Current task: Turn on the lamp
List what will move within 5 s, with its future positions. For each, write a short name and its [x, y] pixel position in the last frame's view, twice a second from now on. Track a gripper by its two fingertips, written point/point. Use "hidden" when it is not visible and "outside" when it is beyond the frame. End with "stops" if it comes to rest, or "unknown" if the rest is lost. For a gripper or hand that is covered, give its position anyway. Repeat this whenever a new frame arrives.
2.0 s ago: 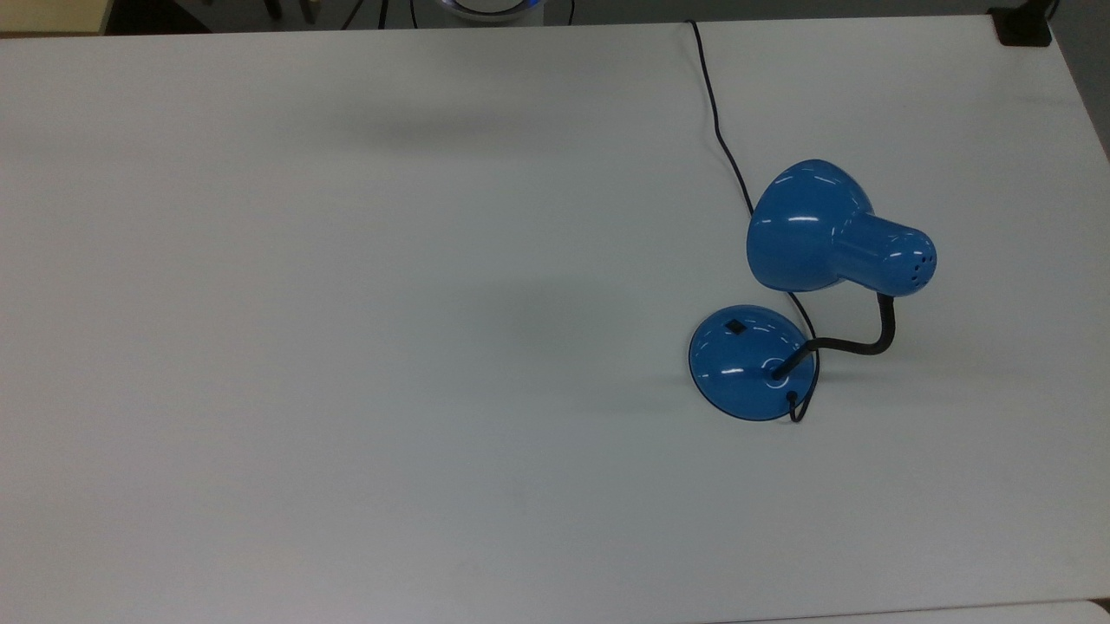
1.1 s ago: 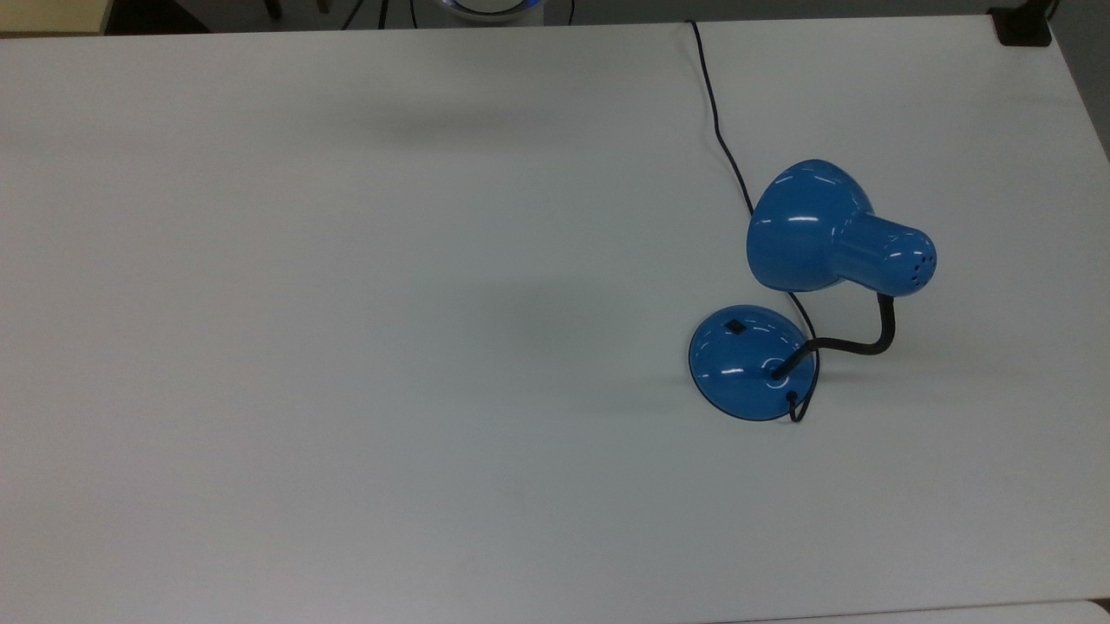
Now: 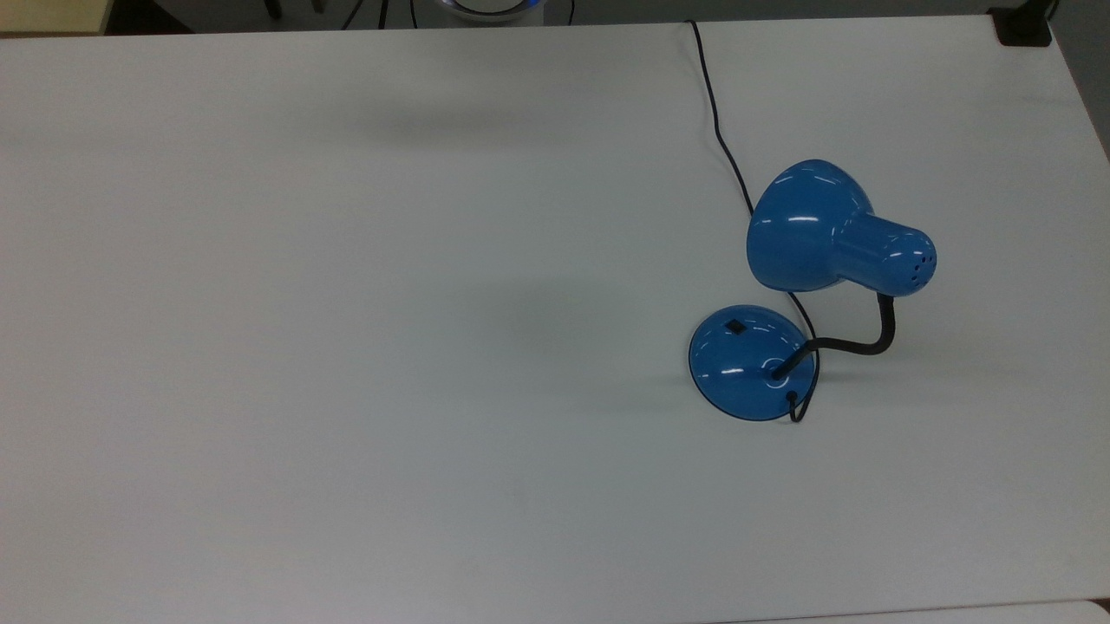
gripper: outside/[324, 4] [276, 5]/[307, 10] [322, 38]/[329, 38] [467, 80]/[468, 80] [615, 160]/[616, 159] [680, 239]/[680, 239] [714, 292]/[715, 292] [729, 315]/[730, 315] [739, 333]/[740, 333] [742, 341]/[743, 341] [762, 334]/[763, 333]

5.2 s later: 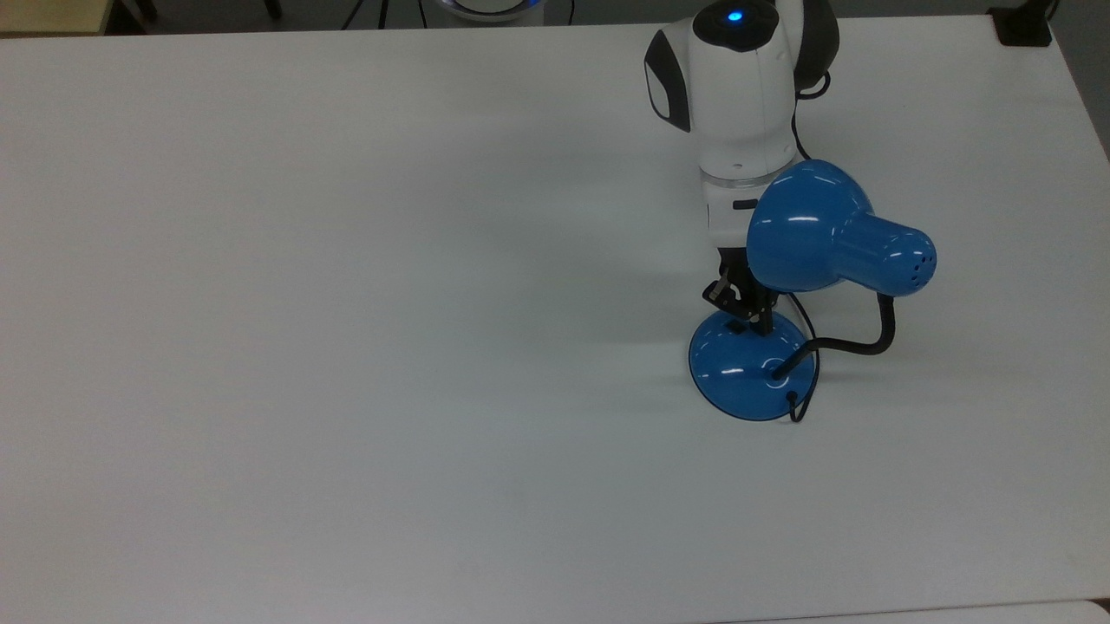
blue desk lamp: [810, 288] [810, 288] [810, 288] [810, 288] [810, 288] [810, 288] [812, 291] [817, 296] [825, 305] [830, 311] [832, 315]
gripper: [762, 334]/[762, 334] [757, 336]/[757, 335] [754, 336]/[754, 336] [753, 336]/[754, 336] [742, 330]/[742, 329] [740, 329]/[741, 328] [742, 333]/[743, 333] [744, 336]/[744, 336] [751, 348]/[751, 348] stops

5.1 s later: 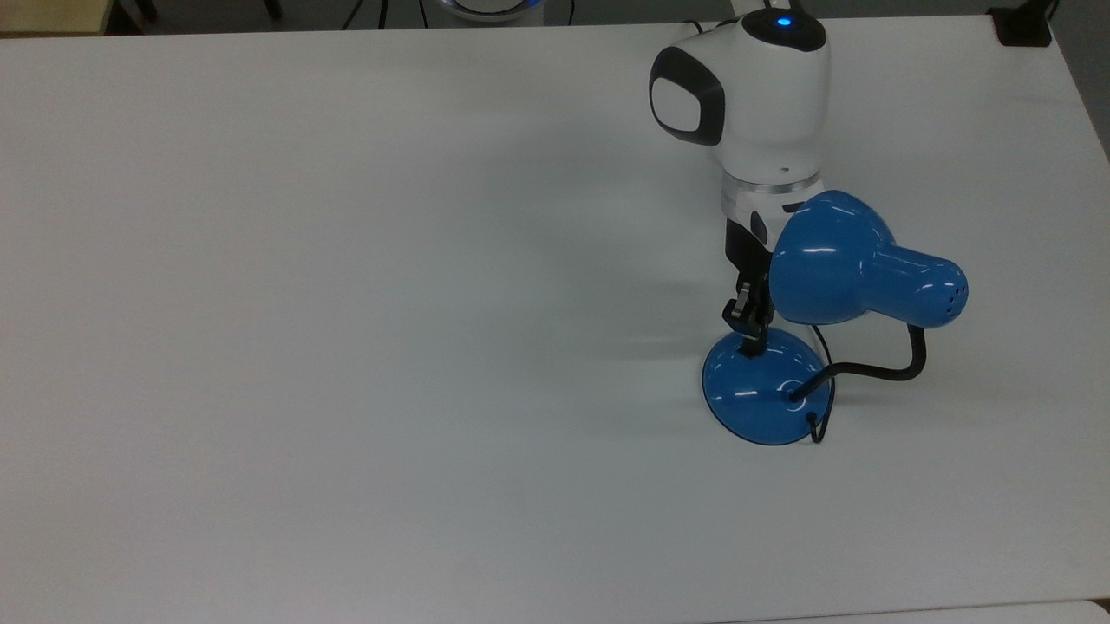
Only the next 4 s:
gripper: [755, 354]/[755, 354] [759, 360]/[759, 360] [767, 353]/[767, 352] [769, 342]/[769, 342] [763, 353]/[764, 352] [766, 365]/[767, 365] [781, 367]/[782, 367] [683, 255]/[699, 252] [512, 114]/[587, 116]

